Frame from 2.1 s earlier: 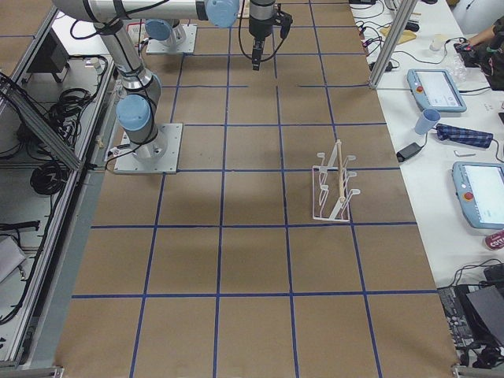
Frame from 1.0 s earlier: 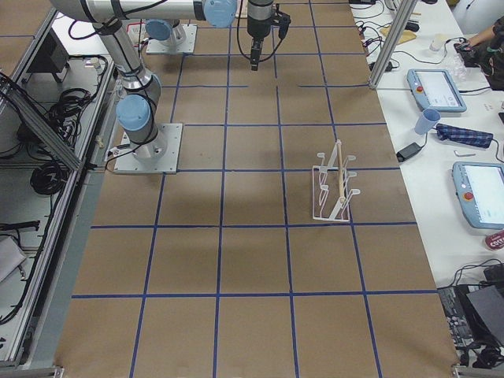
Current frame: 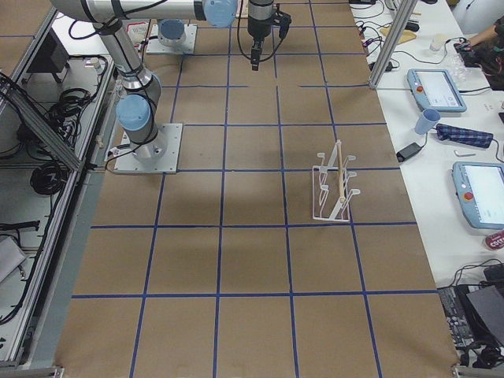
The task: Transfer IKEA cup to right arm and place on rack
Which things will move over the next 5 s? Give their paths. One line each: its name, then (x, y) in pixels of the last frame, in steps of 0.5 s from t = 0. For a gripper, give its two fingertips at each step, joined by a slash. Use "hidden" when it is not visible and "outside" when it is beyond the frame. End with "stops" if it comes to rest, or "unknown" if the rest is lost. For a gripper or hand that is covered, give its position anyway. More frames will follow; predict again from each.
robot's right gripper: (259, 54)/(255, 70) (259, 54)/(256, 70) (259, 54)/(256, 70) (260, 53)/(256, 70) (260, 52)/(257, 69) (263, 44)/(260, 63) (265, 26)/(264, 48) (270, 14)/(267, 39) outside/(271, 12) outside/(267, 11) outside/(268, 6)

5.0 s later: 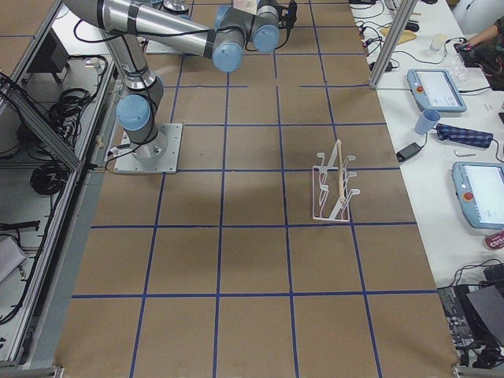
robot's right gripper: outside/(268, 6) outside/(271, 12) outside/(273, 11) outside/(274, 8) outside/(277, 4) outside/(281, 2) outside outside outside outside outside

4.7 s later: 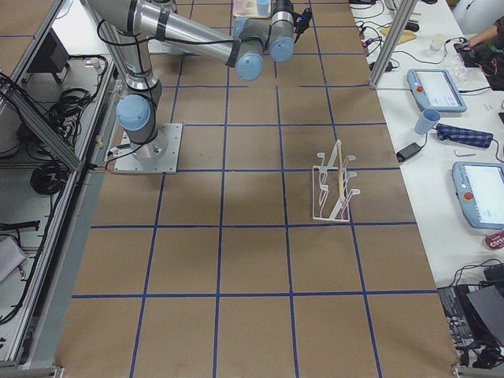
yellow plastic cup: hidden hidden (292, 20) (292, 54) (294, 86) (300, 108) (308, 124) (315, 140) (318, 146) (319, 150) (317, 156)
robot's left gripper: outside outside outside outside/(269, 0) outside stops
robot's right gripper: outside outside/(291, 4) (298, 14)/(292, 31) (297, 43)/(292, 60) (297, 76)/(295, 91) (302, 99)/(305, 112) (311, 120)/(315, 133) (317, 131)/(321, 144) (319, 136)/(323, 149) (319, 140)/(323, 153) (318, 145)/(321, 159)

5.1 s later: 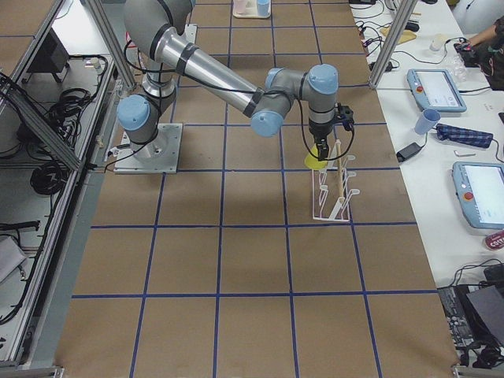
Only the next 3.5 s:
robot's right gripper: (318, 146)/(321, 160) (317, 148)/(321, 162) (316, 142)/(321, 161) (298, 116)/(301, 136) (279, 78)/(280, 96) (263, 52)/(264, 68) (255, 51)/(255, 68) (254, 54)/(254, 70)

